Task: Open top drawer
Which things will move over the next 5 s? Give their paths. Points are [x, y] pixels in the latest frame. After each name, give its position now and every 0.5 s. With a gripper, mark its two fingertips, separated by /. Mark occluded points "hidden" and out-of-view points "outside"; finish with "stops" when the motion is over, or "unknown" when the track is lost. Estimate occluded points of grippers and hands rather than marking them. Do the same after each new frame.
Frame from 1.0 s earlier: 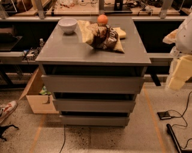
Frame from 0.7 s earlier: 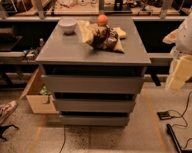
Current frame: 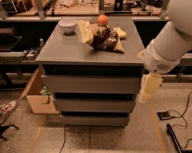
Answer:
grey top drawer: [93, 81] [93, 81] [93, 81] [93, 81] [93, 81] [93, 81] [93, 81] [93, 81] [93, 81] [93, 83] [92, 85]
robot gripper with yellow fingers: [143, 101]/[139, 56] [128, 108]/[125, 68] [123, 111]/[121, 71] [119, 110]/[118, 75] [115, 108]/[116, 77] [114, 104]/[115, 76] [115, 101]/[117, 76] [117, 97]/[119, 76] [120, 93]/[121, 75] [124, 92]/[125, 82] [126, 97]/[127, 88]

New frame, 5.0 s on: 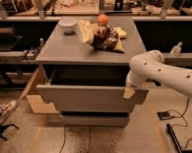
grey top drawer: [92, 85] [92, 87] [92, 88] [92, 89] [92, 91] [92, 92] [92, 93] stops
robot gripper with yellow fingers: [126, 97]/[127, 88] [127, 100]/[128, 90] [129, 102]/[130, 91] [131, 105]/[131, 95] [132, 109]/[133, 97] [133, 112]/[134, 100] [135, 115]/[136, 103] [136, 117]/[136, 105] [136, 117]/[136, 105] [137, 117]/[138, 102] [141, 117]/[143, 92]

